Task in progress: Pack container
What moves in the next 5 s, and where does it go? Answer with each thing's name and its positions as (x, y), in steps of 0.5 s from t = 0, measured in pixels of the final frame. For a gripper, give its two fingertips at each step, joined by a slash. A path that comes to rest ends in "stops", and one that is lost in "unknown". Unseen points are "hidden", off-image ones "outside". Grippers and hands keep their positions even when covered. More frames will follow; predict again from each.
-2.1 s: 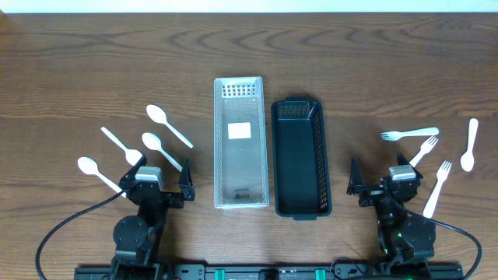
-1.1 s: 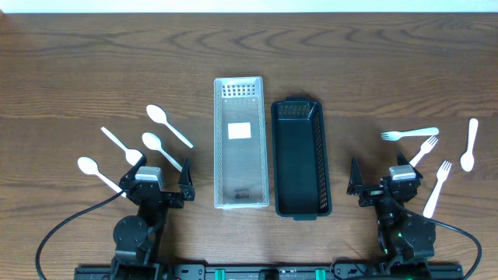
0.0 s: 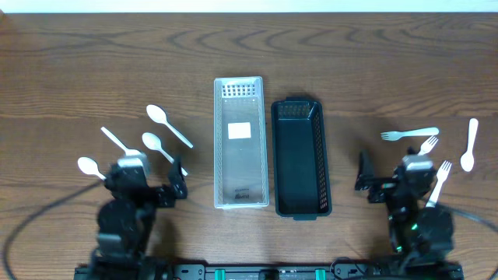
black plastic basket: (301, 158) (301, 158) (301, 158) (301, 158) (301, 158) (301, 155) (300, 146) (300, 139) (300, 139) (297, 140) (294, 140)
robot's left gripper: (133, 156)/(176, 154) (134, 141)/(178, 137) (137, 148)/(179, 145) stops
robot's right gripper: (365, 150)/(410, 147) (360, 127)/(394, 123) (328, 180)/(328, 180) (313, 218)/(313, 218) (307, 236)/(307, 236) (302, 232)/(302, 232) (300, 216)/(300, 216) (292, 204)/(292, 204) (334, 128)/(334, 128) (330, 134)/(330, 134) (318, 135)/(318, 135)

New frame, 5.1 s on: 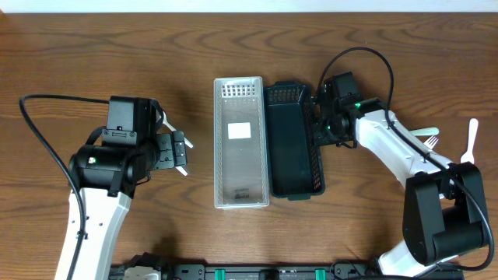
mint green plastic fork: (410, 134) (410, 134) (410, 134) (410, 134) (410, 134) (410, 134) (410, 133) (409, 131) (405, 132) (394, 122) (340, 93)
robot's right gripper: (317, 135)/(317, 135) (317, 145)/(317, 145) (346, 97)/(381, 103) (419, 95)/(444, 128) (402, 106)/(417, 137) (395, 117)/(407, 148) (396, 127)/(401, 141) (397, 131)/(400, 137) (399, 135)/(399, 135) (396, 132)/(396, 132) (327, 97)/(328, 97)

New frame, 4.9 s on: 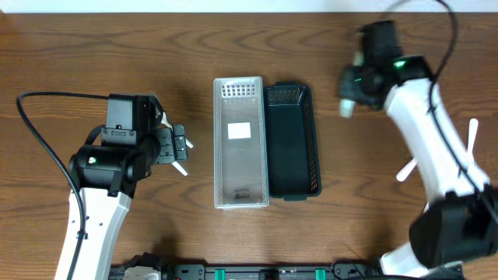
mint green plastic fork: (352, 84) (288, 131) (287, 141) stops
white plastic fork: (417, 158) (417, 158) (417, 158) (417, 158) (417, 158) (417, 158) (416, 157) (413, 156) (390, 136) (308, 134) (287, 146)
robot's right gripper: (347, 90)/(348, 90) (289, 135)/(290, 135) (282, 134)/(296, 133) (411, 83)/(440, 104) (427, 142)/(449, 164) (407, 142)/(431, 161) (410, 148)/(422, 156) (415, 153)/(417, 154) (397, 105)/(398, 105) (297, 117)/(298, 117) (281, 131)/(297, 129)

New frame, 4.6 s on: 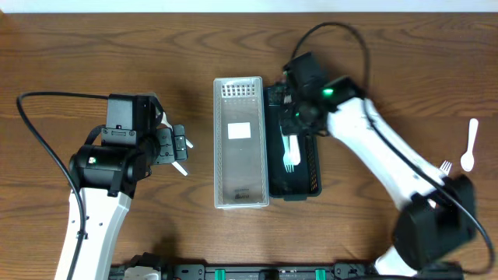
white plastic fork: (291, 134) (286, 149) (286, 153) stops
white plastic fork: (437, 189) (437, 189) (437, 189) (437, 189) (437, 189) (437, 189) (431, 186) (424, 179) (401, 129) (341, 126) (299, 134)
robot's right gripper: (290, 126)/(291, 126) (286, 125)/(302, 124) (428, 96)/(456, 115) (440, 152)/(471, 179) (426, 164)/(454, 188) (420, 170)/(448, 193) (430, 177)/(439, 185) (429, 174)/(431, 177) (407, 129)/(409, 131) (322, 108)/(325, 108) (292, 129)/(300, 128)

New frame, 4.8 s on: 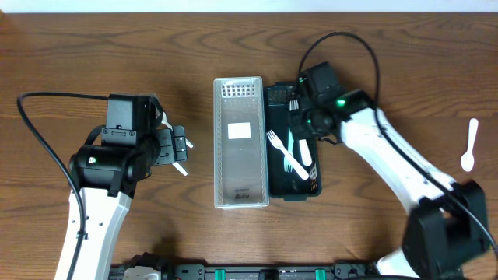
white plastic fork: (300, 132) (298, 137) (295, 141) stops
wide-handled white plastic spoon: (470, 145) (470, 145) (470, 145) (470, 145) (470, 145) (470, 145) (470, 145) (470, 145) (470, 145) (471, 145) (453, 115)
robot's right gripper: (297, 127)/(300, 126) (290, 121)/(302, 119) (450, 74)/(483, 93) (473, 124)/outside (464, 138)/(493, 157) (460, 139)/(488, 158) (460, 139)/(488, 158) (457, 139)/(485, 158) (467, 145)/(475, 151) (469, 148)/(472, 150) (452, 121)/(454, 122)

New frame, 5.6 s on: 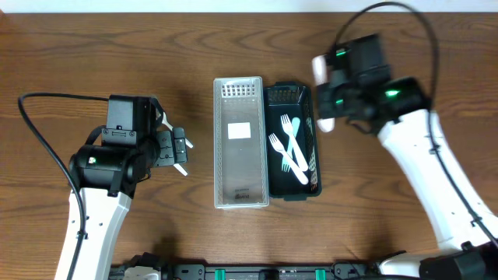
wide-handled white plastic spoon: (323, 94) (290, 132) (288, 145) stops
thin-handled white plastic spoon: (163, 152) (163, 152) (163, 152) (163, 152) (163, 152) (163, 152) (164, 152) (165, 152) (176, 151) (207, 150) (237, 149)
robot's left gripper: (137, 144)/(179, 141) (137, 145)/(180, 141) (137, 146)/(180, 142) (121, 130)/(159, 111) (147, 154)/(178, 136) (153, 166)/(183, 149) (163, 159)/(173, 153) (167, 156)/(170, 155) (168, 159)/(169, 159) (199, 125)/(200, 125) (238, 151)/(238, 151)
robot's right gripper: (315, 101)/(318, 100) (285, 138)/(288, 137) (279, 127)/(293, 124) (368, 72)/(390, 76) (388, 80)/(410, 86) stops

